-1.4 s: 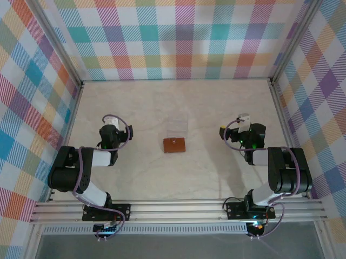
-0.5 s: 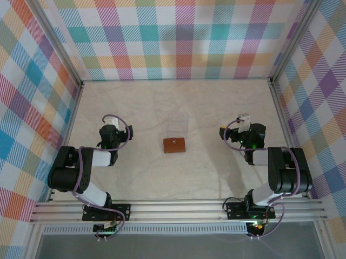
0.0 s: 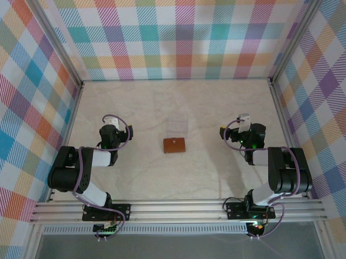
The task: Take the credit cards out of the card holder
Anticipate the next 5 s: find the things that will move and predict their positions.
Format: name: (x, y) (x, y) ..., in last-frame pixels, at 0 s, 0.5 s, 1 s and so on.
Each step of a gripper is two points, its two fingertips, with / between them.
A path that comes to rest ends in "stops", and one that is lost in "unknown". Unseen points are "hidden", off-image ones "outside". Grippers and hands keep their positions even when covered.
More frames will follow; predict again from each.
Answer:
brown leather card holder: (174, 145) (174, 145) (174, 145) (174, 145) (174, 145) (174, 146) (174, 154) (174, 162) (173, 167) stops
robot's left gripper: (110, 126)/(128, 125) (109, 122)/(128, 122) (115, 116)/(134, 113) (147, 136)/(159, 134) (161, 146)/(168, 144) (166, 149)/(171, 147) (162, 157)/(167, 156) (166, 176)/(171, 176) (160, 161)/(167, 161) (164, 166)/(170, 166) (164, 170)/(170, 170)
robot's right gripper: (225, 125)/(241, 121) (225, 124)/(241, 121) (216, 116)/(230, 115) (196, 131)/(205, 133) (184, 142)/(189, 142) (181, 144)/(184, 145) (178, 161)/(182, 161) (180, 161)/(185, 161) (182, 160)/(190, 162) (175, 164)/(184, 167) (173, 163)/(182, 167)

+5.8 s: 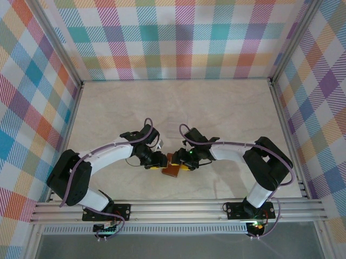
robot's left gripper: (160, 166)/(167, 166) (165, 161)/(171, 161) (167, 162)/(172, 162) (166, 161)/(173, 163) (167, 163)/(173, 165) (167, 162)/(169, 163) (162, 161)/(162, 161) (161, 169)/(161, 169) (160, 169)/(160, 169) stops
robot's right gripper: (173, 161)/(181, 164) (178, 158)/(185, 161) (176, 156)/(181, 159) (177, 156)/(178, 157) (177, 156)/(178, 157) (177, 157)/(178, 157) (180, 157)/(181, 157) (176, 159)/(187, 161) (168, 162)/(186, 162) (170, 163)/(188, 163) (173, 161)/(189, 160)

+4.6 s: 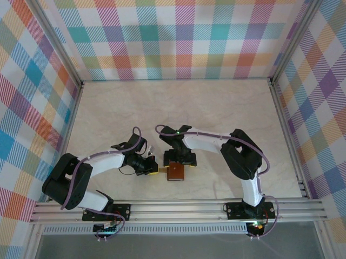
brown leather card holder: (175, 170) (175, 170) (174, 171) (172, 172) (168, 174) (164, 174) (163, 169) (165, 168) (168, 168) (170, 168) (171, 168)
white credit card: hidden (175, 170) (173, 171) (170, 172) (165, 174) (161, 174) (160, 169) (160, 168) (162, 168) (165, 168) (166, 168)
robot's left gripper: (159, 170)/(159, 170) (158, 169)/(158, 169) (155, 168)/(156, 167) (147, 156)/(153, 156) (145, 158)/(151, 157) (155, 163)/(158, 163) (156, 164)/(161, 163) (153, 165)/(158, 165) (156, 165)/(159, 165) (158, 166)/(162, 166) (158, 166)/(162, 166)
robot's right gripper: (170, 163)/(189, 163) (175, 160)/(189, 159) (186, 163)/(187, 163) (182, 163)/(182, 163) (178, 167)/(179, 167) (173, 166)/(174, 167) (174, 161)/(174, 161) (175, 160)/(177, 160) (178, 160)/(190, 159) (181, 161)/(195, 155) (173, 155)/(182, 154)

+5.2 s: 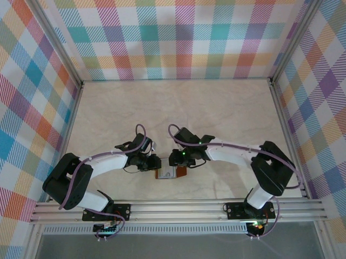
robot's left gripper: (158, 166)/(162, 166) (158, 166)/(161, 166) (158, 166)/(161, 166) (158, 166)/(161, 166) (158, 166)/(161, 166) (158, 167)/(161, 166) (158, 167)/(161, 166) (155, 168)/(159, 168) (152, 171)/(161, 170) (151, 171)/(160, 171) (151, 172)/(158, 172)
robot's right gripper: (171, 161)/(176, 161) (172, 163)/(175, 164) (173, 163)/(176, 164) (174, 162)/(177, 163) (172, 162)/(174, 163) (171, 162)/(173, 163) (172, 163)/(173, 163) (173, 163)/(174, 164) (170, 165)/(171, 165) (170, 165)/(170, 165) (174, 165)/(174, 166)

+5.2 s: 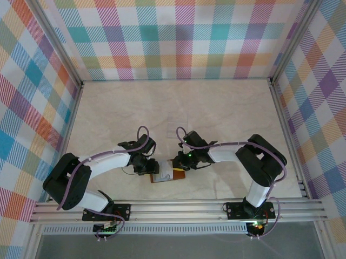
white credit card: (166, 170) (166, 170) (169, 169) (176, 157) (178, 134) (177, 124) (178, 126) (178, 124) (179, 126) (180, 131) (180, 134)
robot's left gripper: (151, 172)/(158, 172) (151, 172)/(157, 172) (151, 172)/(157, 172) (150, 168)/(156, 168) (146, 163)/(153, 163) (144, 163)/(151, 163) stops
robot's right gripper: (173, 165)/(175, 165) (169, 164)/(172, 166) (174, 164)/(174, 164) (181, 154)/(182, 154) (178, 125)/(179, 125) (177, 122)/(177, 121) (179, 124)/(179, 124) (177, 119)/(177, 119) (179, 123)/(179, 123) (181, 132)/(181, 131) (179, 126)/(180, 119)

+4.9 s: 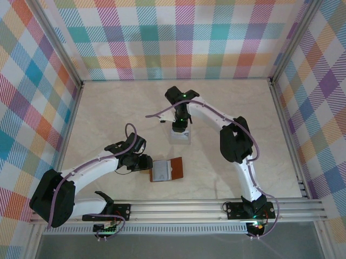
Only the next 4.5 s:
robot's left gripper: (144, 164)/(151, 164) (144, 164)/(151, 163) (143, 164)/(150, 163) (143, 164)/(150, 163) (143, 164)/(150, 163) (149, 165)/(152, 165) (150, 166)/(151, 166) (149, 168)/(150, 168) stops
robot's right gripper: (179, 127)/(179, 121) (179, 131)/(180, 124) (177, 126)/(178, 117) (179, 128)/(180, 120) (177, 125)/(180, 116) (172, 141)/(178, 137) (166, 155)/(170, 155) (156, 167)/(159, 168) (154, 169)/(160, 170) (160, 169)/(171, 168)

